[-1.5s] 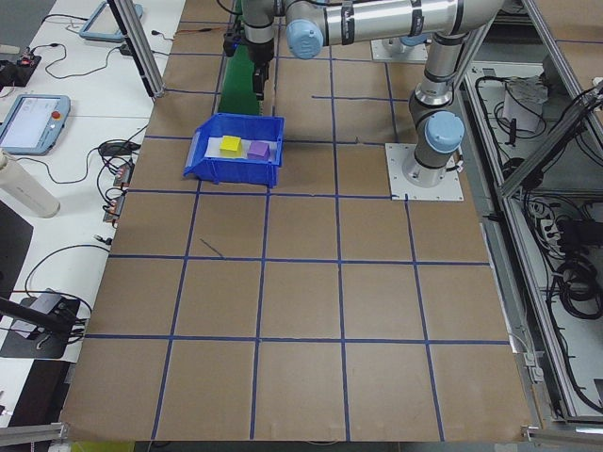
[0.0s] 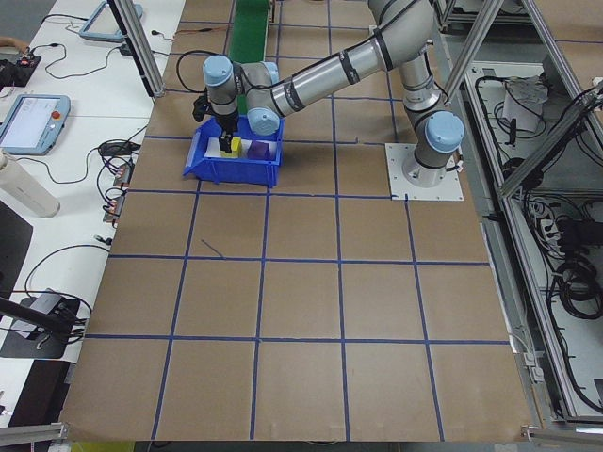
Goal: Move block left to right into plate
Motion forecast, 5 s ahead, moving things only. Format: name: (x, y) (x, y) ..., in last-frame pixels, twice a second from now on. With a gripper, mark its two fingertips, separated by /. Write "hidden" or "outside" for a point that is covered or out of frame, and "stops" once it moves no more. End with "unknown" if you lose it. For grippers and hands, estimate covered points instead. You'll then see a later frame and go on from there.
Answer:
yellow block: (231, 146) (231, 146) (230, 145) (229, 142) (231, 120) (232, 98) (235, 92) (239, 96) (242, 97) hidden hidden
robot's left gripper: (229, 151)/(235, 132) (228, 155)/(234, 137) (228, 154)/(231, 144) (226, 146)/(229, 136) (229, 116)/(233, 106) (234, 93)/(237, 84) (232, 94)/(235, 85) (237, 106)/(243, 88) (237, 98)/(242, 81) (234, 98)/(238, 79) (240, 132)/(246, 112)

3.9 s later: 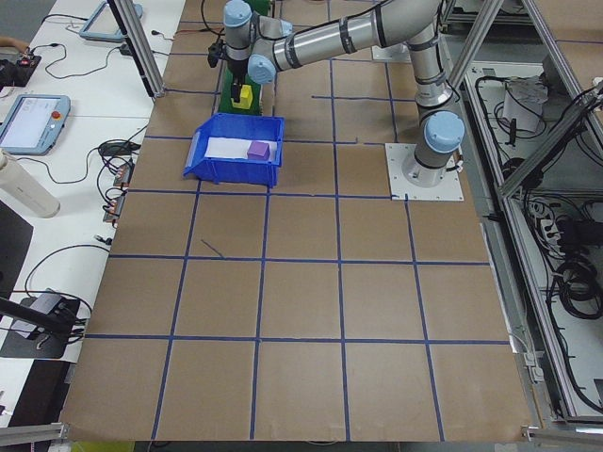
yellow block: (242, 97) hidden hidden hidden hidden hidden (245, 61) (246, 56) (247, 51) hidden hidden
purple block: (258, 152) (258, 152) (258, 152) (258, 152) (258, 152) (258, 152) (255, 149) (247, 142) (241, 135) (243, 121) (245, 108)
robot's left gripper: (237, 101)/(242, 83) (235, 96)/(239, 77) (237, 129)/(243, 109) (256, 148)/(262, 129) (254, 152)/(261, 134) (251, 155)/(259, 137) (256, 158)/(261, 148) (254, 157)/(258, 149) (235, 140)/(239, 131) (225, 104)/(229, 95) (237, 94)/(240, 87)
robot's right gripper: outside outside outside (293, 2)/outside (269, 18)/(269, 9) (258, 30)/(259, 23) (255, 34)/(257, 28) (253, 34)/(255, 28) (252, 35)/(254, 28) (248, 38)/(250, 32) (243, 35)/(245, 29)

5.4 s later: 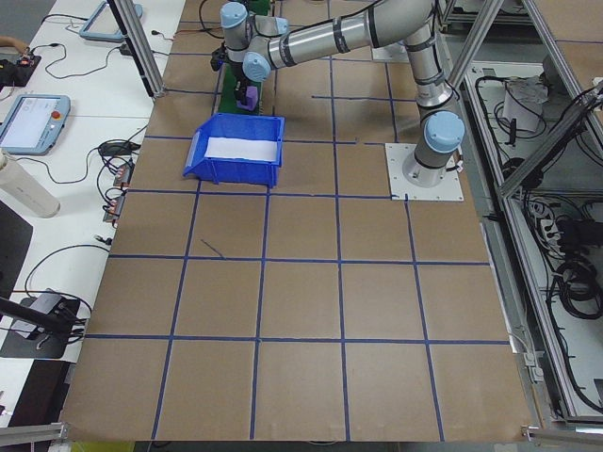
purple block: (247, 98) (244, 98) (240, 99) (240, 94) (240, 88) (240, 83) (241, 78) (242, 72) (242, 67) (243, 61) (244, 56)
robot's left gripper: (244, 104)/(248, 95) (240, 105)/(245, 95) (235, 106)/(243, 90) (233, 89)/(241, 73) (254, 60)/(261, 43) (273, 63)/(278, 45) stops
robot's right gripper: (243, 31)/(246, 25) (248, 34)/(249, 30) (250, 25)/(250, 23) outside outside outside outside outside outside outside (263, 17)/(266, 8)

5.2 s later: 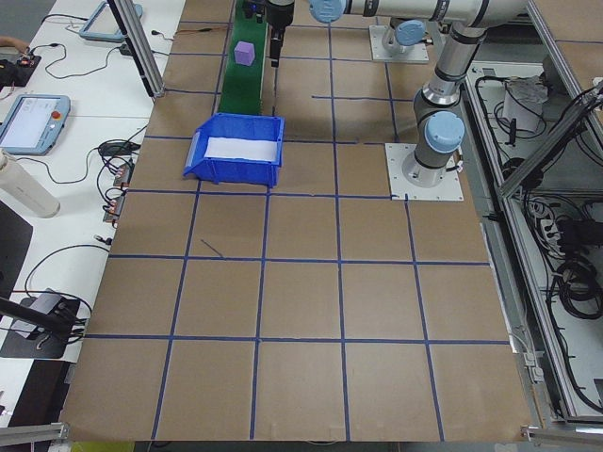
purple block: (244, 53) (245, 48) (246, 44) (246, 40) hidden hidden hidden hidden hidden hidden hidden
robot's right gripper: (260, 22)/(263, 15) (247, 26)/(253, 19) (243, 32)/(249, 25) (243, 37)/(249, 31) (245, 41)/(247, 38) (248, 23)/(247, 17) outside outside outside outside outside

